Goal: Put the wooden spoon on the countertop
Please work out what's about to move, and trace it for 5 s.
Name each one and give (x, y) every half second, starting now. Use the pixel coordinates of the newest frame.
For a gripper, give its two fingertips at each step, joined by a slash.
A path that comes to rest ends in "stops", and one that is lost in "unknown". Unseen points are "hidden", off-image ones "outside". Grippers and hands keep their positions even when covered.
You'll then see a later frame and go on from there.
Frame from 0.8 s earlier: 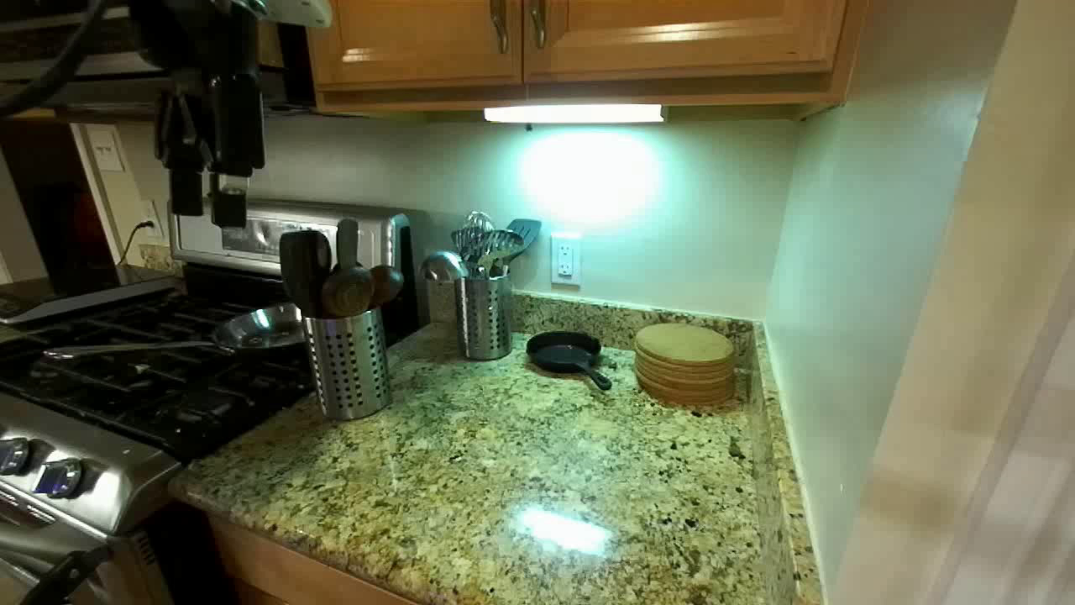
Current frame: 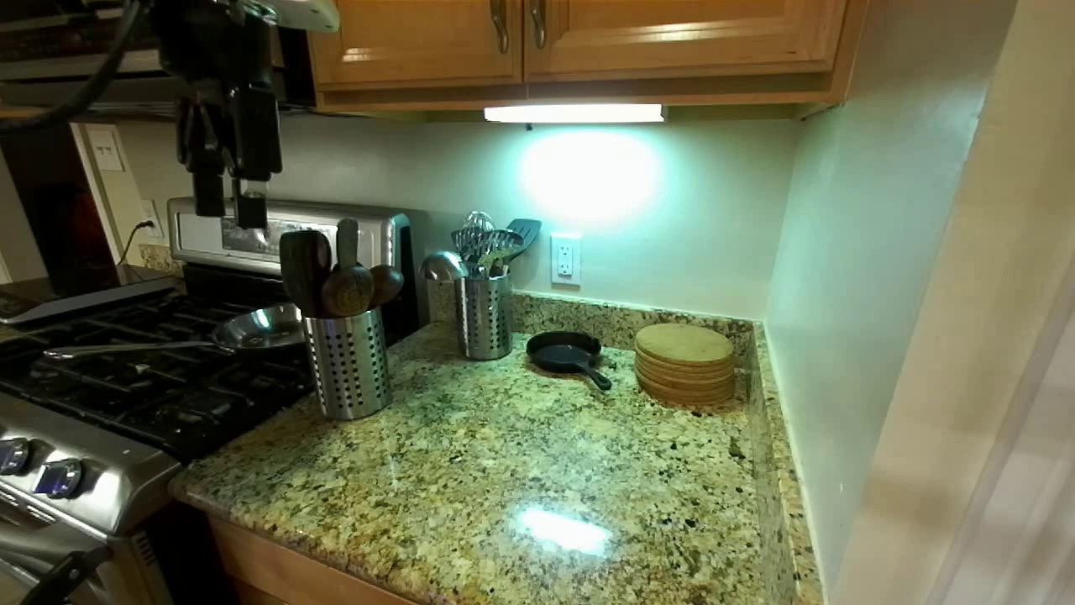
wooden slotted spoon: (351, 331) (351, 331) (351, 331) (351, 331) (351, 331) (351, 331) (351, 331) (348, 329) (332, 320) (325, 296) (327, 254)
black robot gripper: (252, 227)/(210, 215) (306, 235)/(268, 223) (353, 242)/(319, 230) (356, 245)/(322, 234) (365, 264)/(329, 254) (381, 286)/(343, 274) (382, 294)/(350, 283) (368, 293)/(349, 285) (341, 274)/(331, 268) (331, 246)/(323, 241) (331, 202)/(321, 197)

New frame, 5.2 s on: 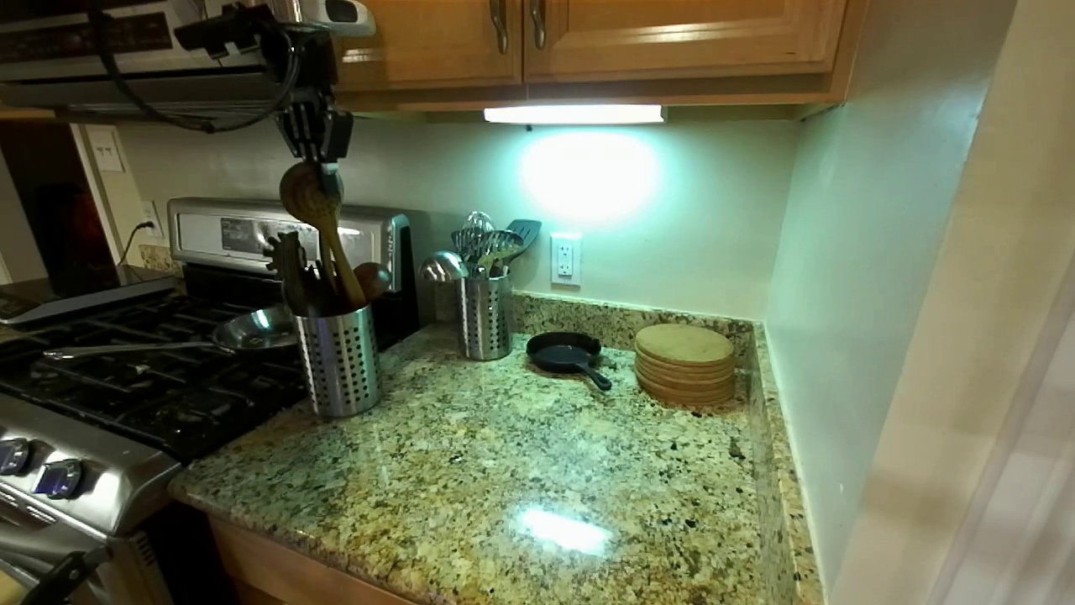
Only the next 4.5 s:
wooden slotted spoon: (329, 235) (333, 197) (359, 181) (404, 251) (427, 312) (439, 352) (452, 393) (463, 412) (468, 406) (470, 405)
black robot gripper: (331, 181)/(321, 176) (332, 136)/(322, 132) (358, 119)/(348, 116) (407, 213)/(398, 209) (420, 293)/(412, 288) (407, 341)/(400, 335) (395, 389)/(388, 382) (395, 419)/(388, 410) (405, 414)/(398, 400) (406, 412)/(400, 392)

